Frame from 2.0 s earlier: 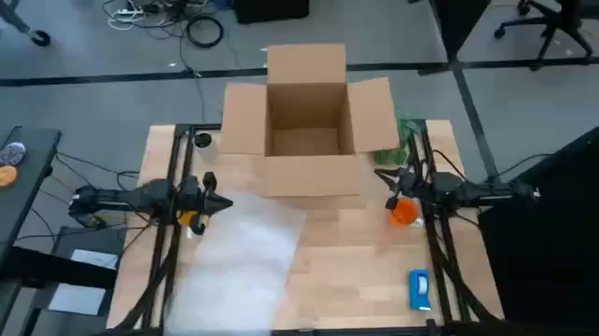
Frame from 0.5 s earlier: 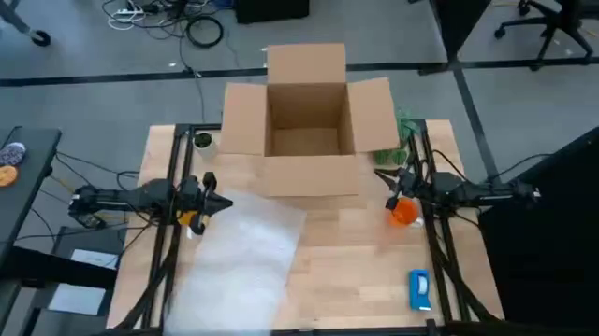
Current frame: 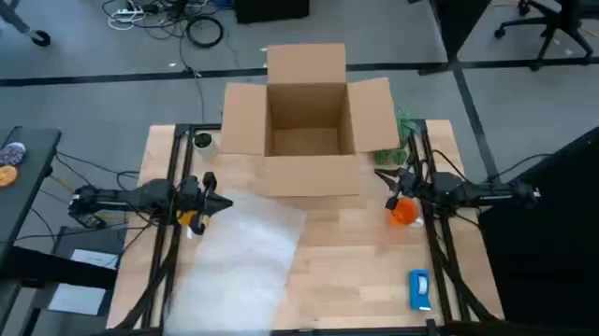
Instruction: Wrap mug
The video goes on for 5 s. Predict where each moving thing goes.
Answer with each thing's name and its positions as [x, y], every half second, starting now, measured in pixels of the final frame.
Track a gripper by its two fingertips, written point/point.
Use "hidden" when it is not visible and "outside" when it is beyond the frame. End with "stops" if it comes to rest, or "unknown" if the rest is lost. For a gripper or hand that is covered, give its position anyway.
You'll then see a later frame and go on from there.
left gripper: [232, 204]/[232, 202] [232, 196]/[232, 193] [229, 193]/[229, 190] [226, 190]/[226, 188] [214, 185]/[214, 183] [209, 202]/[210, 199] [198, 207]/[200, 203] [191, 209]/[194, 204] [192, 208]/[197, 202] [195, 211]/[202, 201] [197, 214]/[206, 201]

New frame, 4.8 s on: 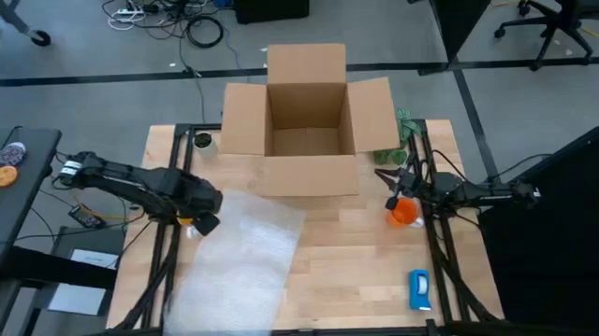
white mug with yellow interior: [193, 217] [191, 218] [190, 218] [195, 207] stops
right gripper: [374, 170]/[374, 172] [374, 170]/[374, 172] [374, 170]/[374, 172] [374, 170]/[374, 172] [375, 168]/[375, 170] [376, 166]/[376, 168] [375, 167]/[375, 169] [371, 179]/[371, 182] [366, 192]/[366, 195] [359, 203]/[359, 207] [348, 212]/[350, 219]

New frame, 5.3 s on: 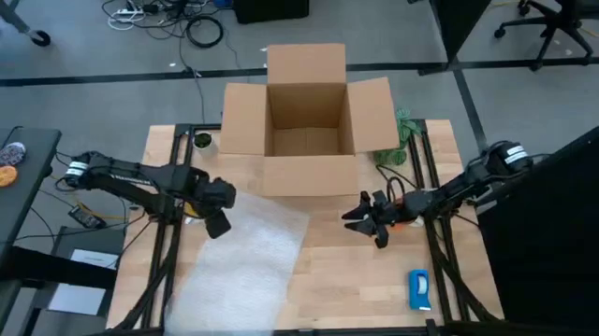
bubble wrap sheet: [240, 268] [240, 268] [240, 268] [240, 268] [244, 267] [252, 266] [274, 261] [285, 259] stops
left gripper: [206, 212]/[213, 200] [222, 227]/[228, 214] [242, 244]/[248, 231] [248, 244]/[251, 237] [250, 239]/[252, 235] [262, 237]/[262, 234] [298, 238]/[297, 234] [301, 236]/[300, 227] [275, 247]/[274, 232] [253, 254]/[251, 239] [231, 261]/[227, 246]
right gripper: [342, 217]/[344, 226] [339, 217]/[341, 226] [338, 218]/[339, 227] [336, 218]/[337, 226] [328, 229]/[330, 238] [320, 245]/[324, 256] [329, 256]/[332, 269] [335, 250]/[336, 263] [329, 248]/[328, 258] [319, 250]/[319, 257] [310, 253]/[310, 256]

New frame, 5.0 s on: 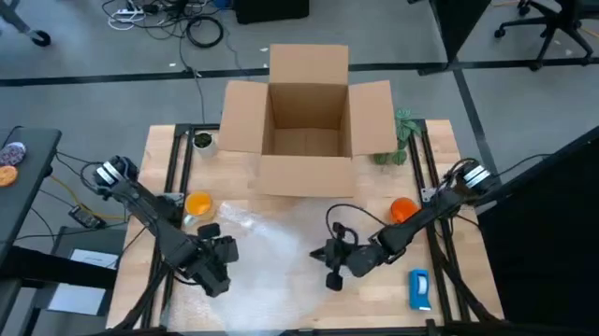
bubble wrap sheet: [285, 259] [284, 259] [285, 258] [287, 256] [289, 254] [299, 252] [309, 250] [318, 247] [334, 246] [351, 245] [367, 245]
left gripper: [231, 261]/[227, 246] [231, 278]/[228, 264] [234, 282]/[232, 271] [242, 267]/[240, 259] [250, 251]/[248, 247] [266, 247]/[265, 244] [282, 244]/[281, 240] [298, 240]/[298, 236] [291, 251]/[291, 246] [284, 263]/[284, 255] [277, 274]/[277, 265]
right gripper: [310, 253]/[310, 256] [309, 252]/[309, 256] [307, 251]/[307, 257] [304, 252]/[304, 258] [300, 253]/[300, 259] [300, 248]/[300, 255] [300, 242]/[300, 250] [300, 237]/[299, 245] [328, 236]/[328, 243] [355, 235]/[356, 240] [383, 234]/[384, 237]

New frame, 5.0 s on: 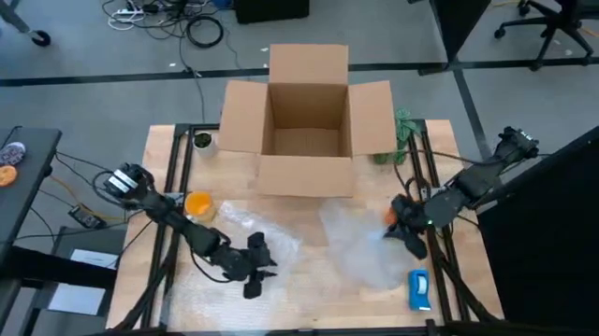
bubble wrap sheet: [367, 245] [377, 234] [381, 228] [387, 243] [388, 255] [402, 241] [396, 221] [358, 224] [301, 243] [285, 252] [285, 252]
left gripper: [277, 274]/[277, 265] [260, 267]/[261, 259] [264, 262]/[264, 253] [291, 262]/[291, 252] [319, 249]/[320, 240] [338, 217]/[338, 209] [327, 172]/[327, 165] [302, 180]/[302, 175] [272, 227]/[274, 223] [242, 261]/[243, 257] [226, 270]/[225, 265]
right gripper: [383, 234]/[384, 237] [401, 210]/[403, 213] [405, 204]/[407, 207] [402, 225]/[405, 228] [407, 235]/[410, 238] [429, 215]/[433, 219] [448, 210]/[452, 214] [413, 223]/[416, 227] [342, 245]/[343, 250] [288, 248]/[293, 258] [265, 249]/[266, 254]

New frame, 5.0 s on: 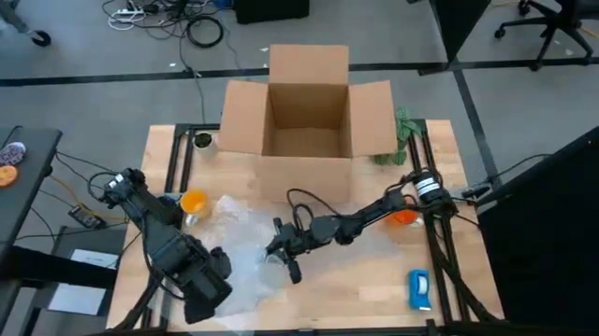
bubble wrap sheet: [285, 252] [288, 250] [292, 245] [292, 243] [293, 242] [294, 241] [289, 238] [267, 228] [255, 218] [248, 203] [228, 192]
left gripper: [226, 270]/[225, 265] [220, 272]/[217, 264] [241, 274]/[234, 256] [254, 260]/[248, 240] [259, 256]/[254, 239] [264, 256]/[261, 243] [256, 241]/[253, 230] [212, 190]/[208, 182] [184, 155]/[182, 150] [177, 147]/[175, 142] [131, 143]/[130, 137]
right gripper: [265, 249]/[266, 254] [264, 250]/[266, 253] [265, 235]/[266, 239] [272, 232]/[274, 238] [277, 231]/[279, 240] [282, 229]/[284, 240] [303, 227]/[305, 239] [332, 245]/[332, 258] [332, 270]/[332, 285] [321, 278]/[326, 294] [337, 255]/[330, 267]

